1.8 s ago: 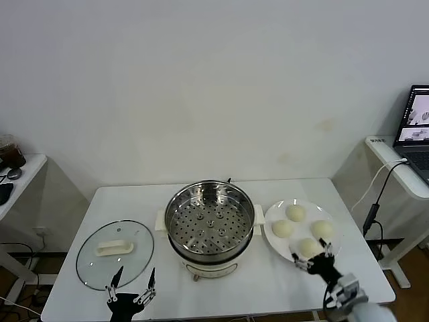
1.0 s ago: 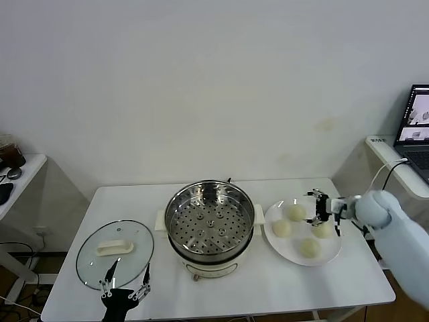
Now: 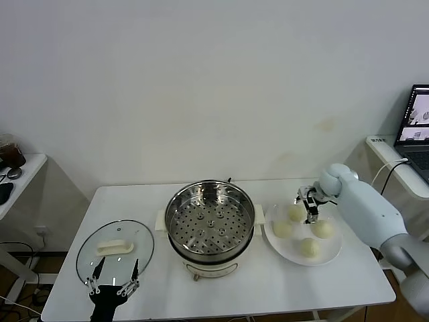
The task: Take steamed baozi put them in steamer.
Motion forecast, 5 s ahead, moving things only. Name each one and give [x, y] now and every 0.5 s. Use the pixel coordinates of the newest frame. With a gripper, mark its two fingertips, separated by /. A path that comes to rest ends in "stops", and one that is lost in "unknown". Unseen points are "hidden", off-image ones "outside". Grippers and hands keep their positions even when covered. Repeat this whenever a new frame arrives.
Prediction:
white baozi: [296, 213] [296, 212] [296, 202] [290, 194] [260, 196] [230, 199] [206, 201] stops
robot's left gripper: [104, 256]/[136, 258] [102, 256]/[135, 258] [102, 254]/[134, 257] [101, 250]/[134, 253] [95, 246]/[128, 248] [91, 246]/[125, 247] [92, 246]/[125, 247] [89, 244]/[123, 245] [88, 239]/[122, 241] [87, 240]/[121, 242] [84, 242]/[118, 244]
robot's right gripper: [296, 203]/[303, 224] [295, 205]/[300, 219] [298, 207]/[302, 217] [283, 176]/[288, 188] [225, 172]/[234, 182] [200, 197]/[213, 202] [199, 201]/[215, 204] [197, 189]/[221, 197] [253, 176]/[268, 198] [290, 198]/[300, 220] [286, 212]/[296, 234]

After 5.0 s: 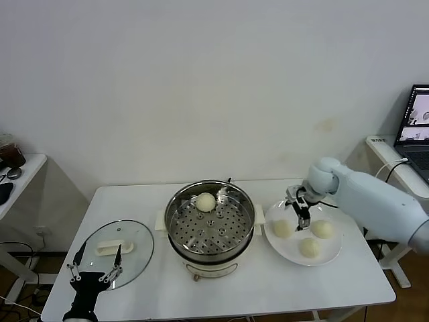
white baozi: [282, 228] [282, 228] [282, 227] [285, 218] [268, 187] [220, 188] [193, 207] [186, 221] stops
robot's left gripper: [84, 242]/[118, 244] [84, 242]/[118, 244] [83, 242]/[117, 243] [84, 239]/[118, 241] [90, 234]/[123, 236] [83, 230]/[118, 232] [79, 230]/[114, 232] [78, 230]/[113, 232] [81, 227]/[116, 230] [87, 230]/[121, 233] [88, 233]/[122, 236]
robot's right gripper: [286, 213]/[295, 234] [282, 219]/[291, 240] [278, 222]/[285, 238] [283, 218]/[288, 230] [269, 177]/[274, 190] [212, 183]/[216, 197] [189, 207]/[192, 222] [185, 215]/[188, 235] [201, 199]/[206, 223] [264, 196]/[274, 220] [309, 223]/[320, 247]

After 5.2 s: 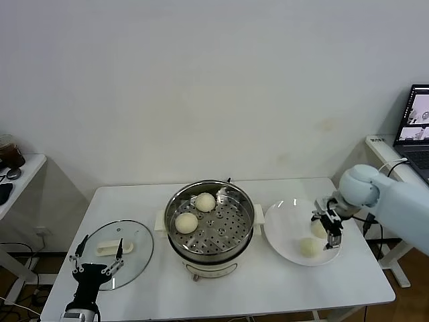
white baozi: [309, 248] [309, 248] [309, 247] [310, 235] [286, 193] [225, 205] [208, 232] [210, 235] stops
robot's left gripper: [86, 234]/[120, 238] [79, 237]/[114, 240] [80, 236]/[114, 239] [80, 234]/[115, 237] [82, 231]/[117, 234] [75, 231]/[111, 233] [72, 232]/[107, 234] [72, 233]/[107, 235] [71, 232]/[106, 234] [79, 229]/[114, 232] [80, 231]/[114, 234]
robot's right gripper: [313, 229]/[324, 253] [305, 236]/[315, 258] [305, 242]/[312, 258] [308, 236]/[313, 246] [278, 189]/[284, 200] [218, 207]/[230, 215] [201, 233]/[216, 237] [202, 240]/[224, 241] [209, 213]/[236, 220] [274, 189]/[290, 210] [319, 205]/[330, 227]

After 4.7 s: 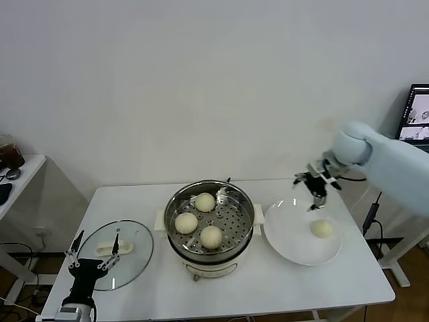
white baozi: [322, 229] [322, 229] [322, 229] [321, 228] [316, 211] [279, 190] [251, 189] [242, 199] [232, 209] [229, 213] [229, 213]
robot's left gripper: [82, 229]/[116, 233] [78, 232]/[113, 235] [76, 234]/[110, 236] [75, 234]/[110, 236] [79, 230]/[113, 233] [83, 226]/[117, 230] [77, 226]/[112, 229] [73, 226]/[109, 229] [73, 226]/[108, 229] [73, 225]/[109, 228] [78, 226]/[113, 228]
robot's right gripper: [297, 192]/[310, 214] [324, 212]/[334, 233] [320, 217]/[329, 238] [321, 225]/[327, 238] [320, 213]/[324, 224] [280, 175]/[285, 187] [235, 197]/[238, 210] [230, 208]/[234, 221] [228, 202]/[234, 222] [229, 188]/[232, 214] [235, 161]/[223, 187]

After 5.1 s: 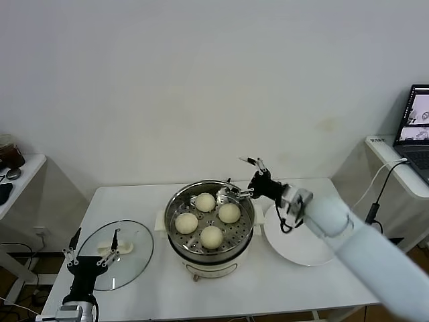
glass lid with white handle: [115, 255] [115, 255] [115, 255] [115, 255] [115, 255] [115, 255] [111, 252] [101, 247] [116, 228] [149, 215] [190, 213]
robot's left gripper: [78, 227]/[114, 229] [67, 227]/[102, 233] [88, 238]/[103, 252] [107, 240]/[111, 256] [110, 229]/[112, 244] [110, 224]/[112, 237] [112, 228]/[113, 232] [102, 222]/[103, 224] [95, 192]/[96, 194] [143, 180]/[145, 183] [185, 180]/[186, 183]
robot's right gripper: [238, 159]/[223, 184] [297, 192]/[270, 204] [340, 236]/[311, 239] [344, 252]/[315, 253] [340, 258]/[311, 260] [336, 260]/[308, 262] [335, 260]/[307, 263] [332, 259]/[304, 263] [325, 256]/[298, 262] [315, 254]/[288, 260] [305, 254]/[279, 261]

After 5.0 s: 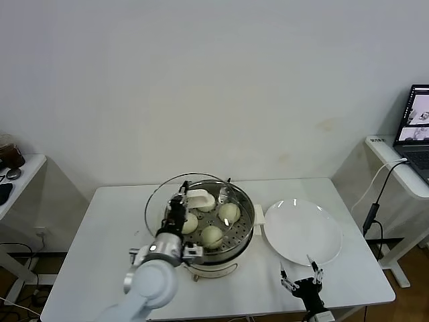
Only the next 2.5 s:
glass lid with white handle: [190, 213] [205, 215] [209, 217] stops
robot's left gripper: [185, 180]/[186, 183] [202, 182]/[202, 184] [206, 185]/[207, 188] [208, 187]/[208, 190] [205, 186]/[208, 198] [181, 206]/[203, 226]
robot's right gripper: [305, 254]/[279, 261] [302, 256]/[276, 263] [300, 257]/[274, 264] stops

